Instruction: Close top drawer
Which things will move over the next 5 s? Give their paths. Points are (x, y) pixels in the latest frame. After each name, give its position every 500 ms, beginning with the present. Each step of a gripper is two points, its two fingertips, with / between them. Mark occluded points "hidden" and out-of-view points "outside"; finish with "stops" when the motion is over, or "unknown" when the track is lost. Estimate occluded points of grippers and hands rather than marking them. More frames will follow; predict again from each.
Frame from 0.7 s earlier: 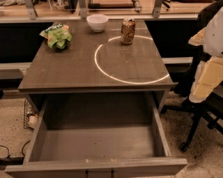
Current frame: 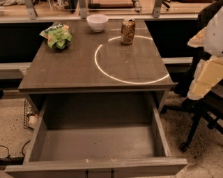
grey top drawer: (98, 133) (98, 133) (98, 133) (98, 133) (98, 133) (98, 133) (98, 133) (98, 133) (98, 133) (98, 132) (98, 127)
robot gripper: (189, 44)/(191, 97) (186, 57)/(187, 82) (185, 63)/(186, 73) (186, 69)/(187, 74) (180, 100)/(182, 106) (173, 133)/(175, 140) (168, 151)/(170, 156) (162, 170)/(165, 173) (155, 175)/(157, 177) (148, 172)/(150, 177) (144, 166)/(147, 172)

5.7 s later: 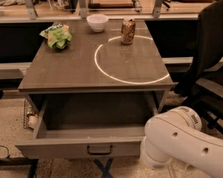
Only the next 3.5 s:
grey top drawer: (98, 118) (98, 112) (98, 106) (98, 101) (98, 97) stops
robot gripper: (141, 157)/(144, 163) (133, 145)/(135, 149) (125, 132)/(127, 136) (122, 125)/(123, 128) (120, 119)/(121, 123) (119, 117)/(120, 121) (120, 118)/(121, 122) (123, 121)/(124, 124)

